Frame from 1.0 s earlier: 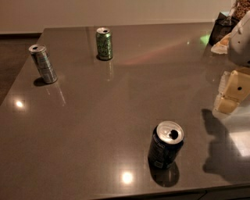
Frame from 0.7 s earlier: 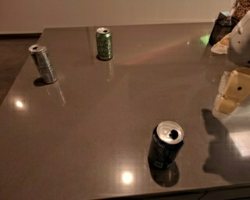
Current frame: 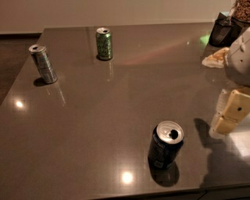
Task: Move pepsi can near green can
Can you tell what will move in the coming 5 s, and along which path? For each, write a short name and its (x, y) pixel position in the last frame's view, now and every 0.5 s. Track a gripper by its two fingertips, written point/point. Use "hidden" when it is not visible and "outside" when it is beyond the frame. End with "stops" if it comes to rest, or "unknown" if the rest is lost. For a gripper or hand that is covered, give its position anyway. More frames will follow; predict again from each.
dark blue Pepsi can: (165, 145) (165, 145) (165, 145) (165, 145) (165, 145) (163, 138) (162, 126) (156, 109) (145, 92) (143, 88) (139, 77)
robot gripper with yellow fingers: (214, 135)/(203, 63) (198, 154)/(184, 77) (184, 164)/(168, 85) (174, 170)/(158, 94) (164, 167)/(150, 104) (157, 151)/(150, 116) (154, 136)/(150, 106) (147, 116)/(145, 90) (133, 96)/(135, 73) (131, 92)/(133, 70) (127, 81)/(130, 61)

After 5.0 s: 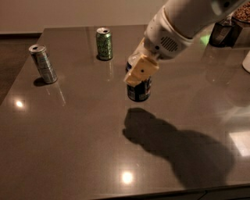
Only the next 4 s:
dark blue Pepsi can: (139, 77) (133, 66) (125, 55) (125, 48) (124, 46) (124, 46) (121, 47) stops
robot gripper with yellow fingers: (127, 81)/(130, 61) (121, 69)/(124, 50) (114, 57)/(118, 40) (113, 48)/(117, 34) (114, 45)/(118, 32) (113, 46)/(117, 33) (111, 46)/(118, 32) (109, 47)/(120, 32) (109, 48)/(121, 32)

